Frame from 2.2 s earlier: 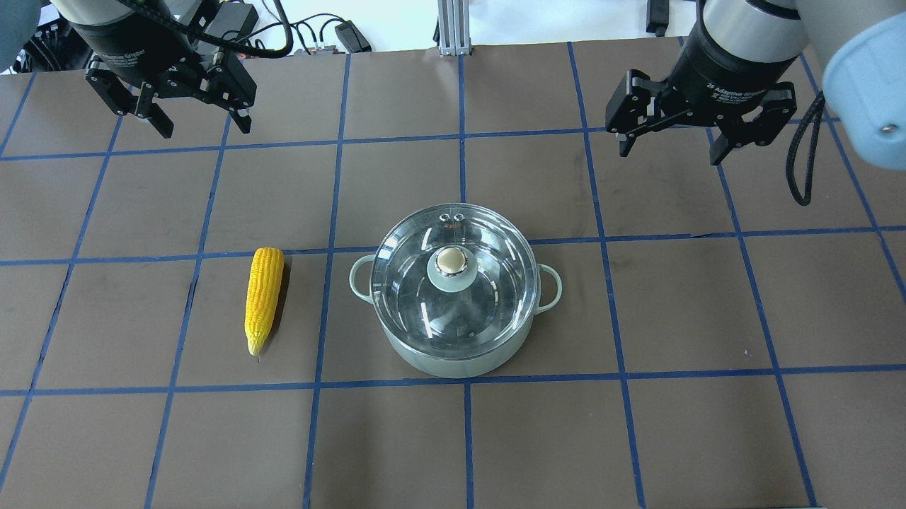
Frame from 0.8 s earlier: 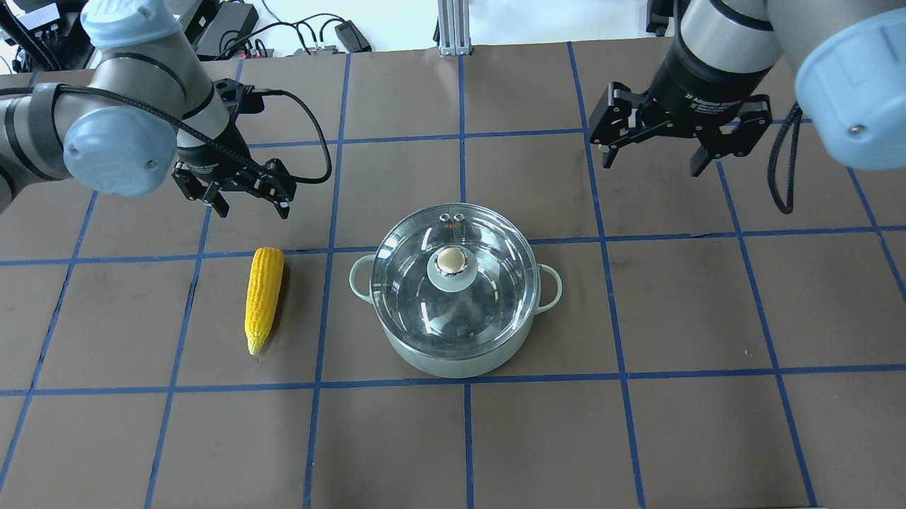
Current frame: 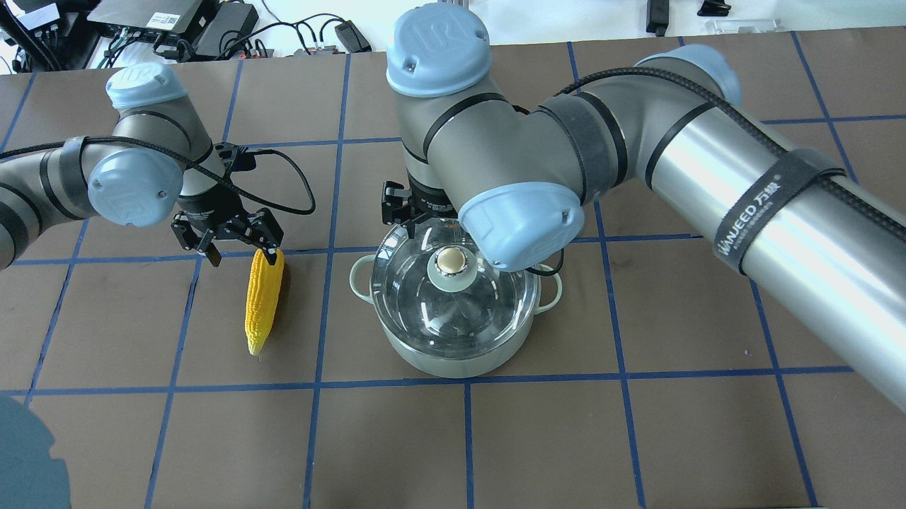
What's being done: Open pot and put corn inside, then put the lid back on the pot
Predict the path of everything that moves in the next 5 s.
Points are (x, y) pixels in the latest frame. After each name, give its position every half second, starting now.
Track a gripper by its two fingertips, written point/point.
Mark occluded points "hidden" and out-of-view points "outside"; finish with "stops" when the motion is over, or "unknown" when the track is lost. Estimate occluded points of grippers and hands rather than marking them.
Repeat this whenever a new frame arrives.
yellow corn cob: (263, 298) (263, 298) (262, 299) (249, 293) (221, 259) (228, 229) (304, 237) (385, 260) (419, 263) (438, 265) (450, 277)
glass pot lid with knob: (454, 280) (454, 280) (454, 280) (456, 276) (488, 248) (575, 206) (636, 191) (640, 196) stops
robot's left gripper: (221, 264)/(273, 262) (237, 287)/(285, 285) (249, 293)/(282, 291) (244, 287)/(268, 285) (212, 242)/(232, 241) (209, 208)/(232, 206) (303, 214)/(326, 214) (380, 239)/(403, 239) (415, 239)/(437, 237) (427, 242)/(447, 239) (445, 259)/(465, 258)
robot's right gripper: (416, 234)/(482, 238) (424, 267)/(482, 269) (431, 269)/(474, 272) (439, 265)/(472, 266) (454, 235)/(490, 237) (574, 178)/(616, 179) (624, 171)/(667, 172) (625, 175)/(669, 176) stops

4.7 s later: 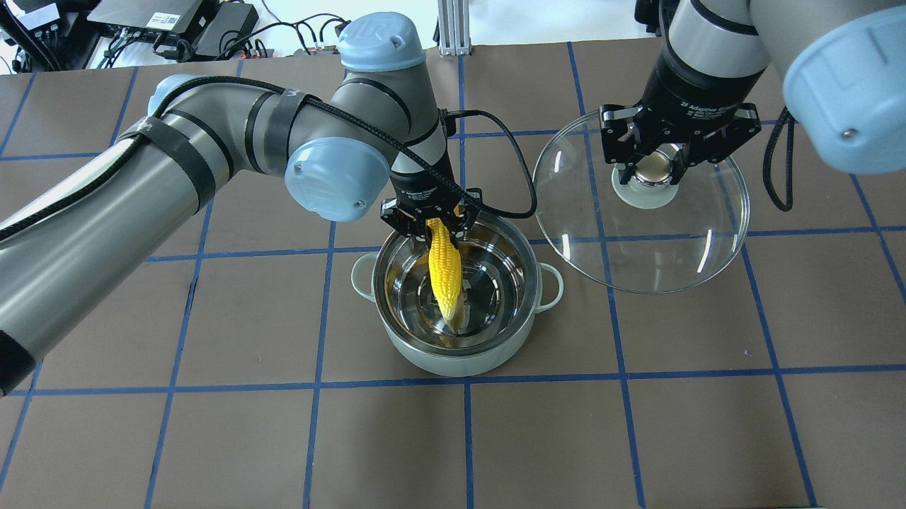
yellow corn cob: (444, 267) (454, 284) (453, 290) (446, 289) stops
glass pot lid with knob: (641, 201) (641, 202) (641, 202) (640, 204) (606, 213) (518, 236) (465, 262) (453, 273) stops
robot's left gripper: (437, 250)/(458, 247) (444, 267)/(464, 266) (441, 271)/(465, 270) (394, 258)/(453, 258) (324, 216)/(387, 215) (258, 182)/(323, 181) (218, 164)/(287, 161) (214, 158)/(284, 154) (212, 157)/(283, 153) stops
robot's right gripper: (626, 181)/(670, 181) (625, 181)/(669, 182) (626, 182)/(670, 182) (626, 181)/(670, 182) (609, 190)/(652, 190) (498, 217)/(537, 217) (441, 241)/(476, 242) (434, 251)/(468, 252) (437, 261)/(471, 262) stops

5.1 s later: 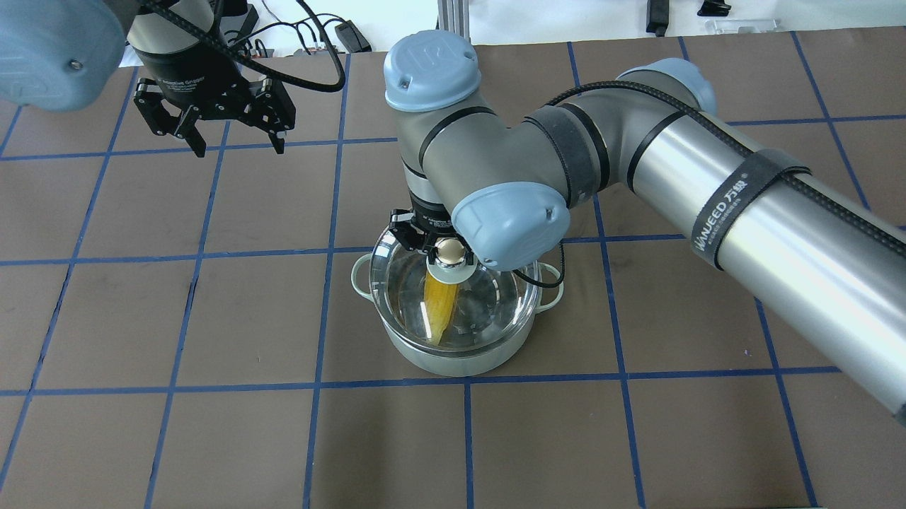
robot's right gripper: (436, 261)/(469, 262) (435, 262)/(469, 262) (436, 262)/(470, 263) (438, 266)/(471, 266) (438, 266)/(471, 266) (437, 265)/(471, 265) (437, 264)/(471, 264) (438, 265)/(471, 265) (430, 265)/(479, 265) (425, 249)/(486, 250) (486, 199)/(561, 203)

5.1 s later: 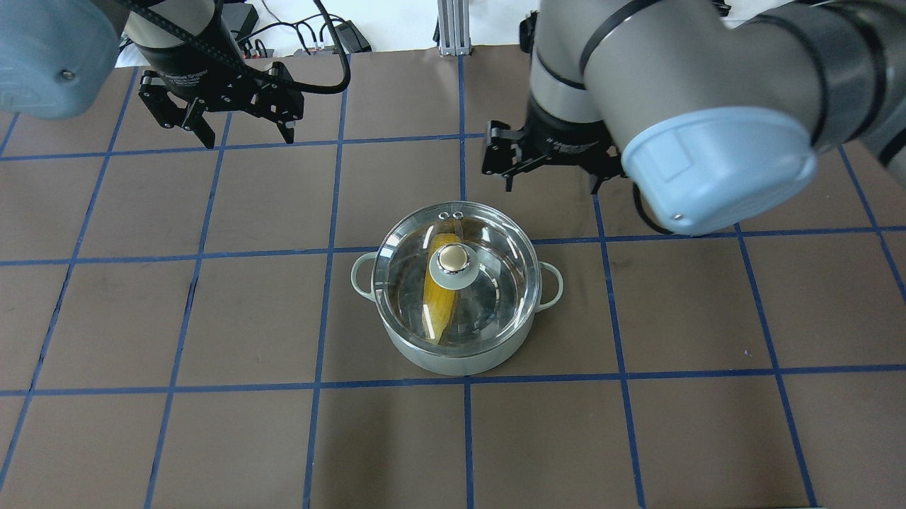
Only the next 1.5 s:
robot's right gripper: (511, 187)/(588, 191) (633, 130)/(719, 137) (639, 132)/(725, 140) (641, 134)/(727, 140)

